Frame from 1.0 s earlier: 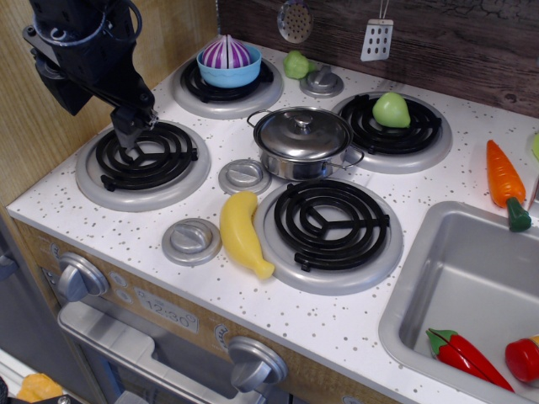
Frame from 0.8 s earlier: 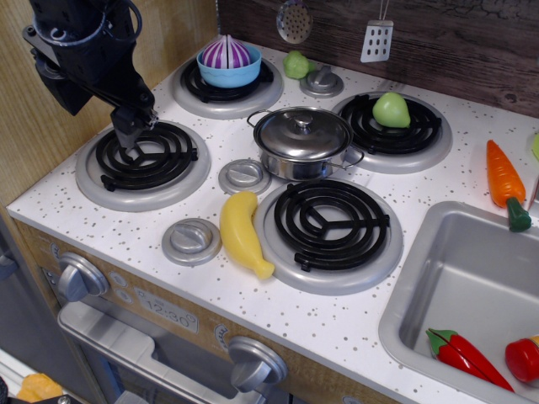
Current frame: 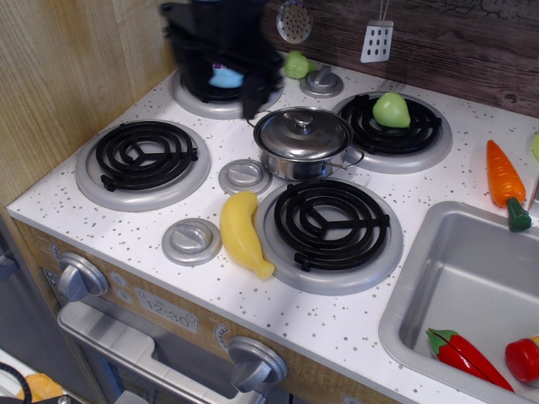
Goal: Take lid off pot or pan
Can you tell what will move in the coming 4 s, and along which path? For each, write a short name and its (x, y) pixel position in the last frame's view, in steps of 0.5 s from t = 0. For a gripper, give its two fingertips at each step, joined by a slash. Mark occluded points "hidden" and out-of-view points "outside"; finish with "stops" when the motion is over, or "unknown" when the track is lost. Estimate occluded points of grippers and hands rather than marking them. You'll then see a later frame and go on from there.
steel pot lid: (303, 133) (303, 133) (303, 133) (301, 134) (299, 136) (322, 137) (355, 167) (342, 209) (332, 227)
black robot gripper: (200, 97)/(249, 119) (251, 100)/(299, 119) (282, 117)/(327, 130) (289, 121)/(315, 128) (295, 123)/(310, 127) (317, 120)/(338, 125) (345, 150)/(374, 155) (329, 188)/(363, 195) (311, 205)/(354, 212)

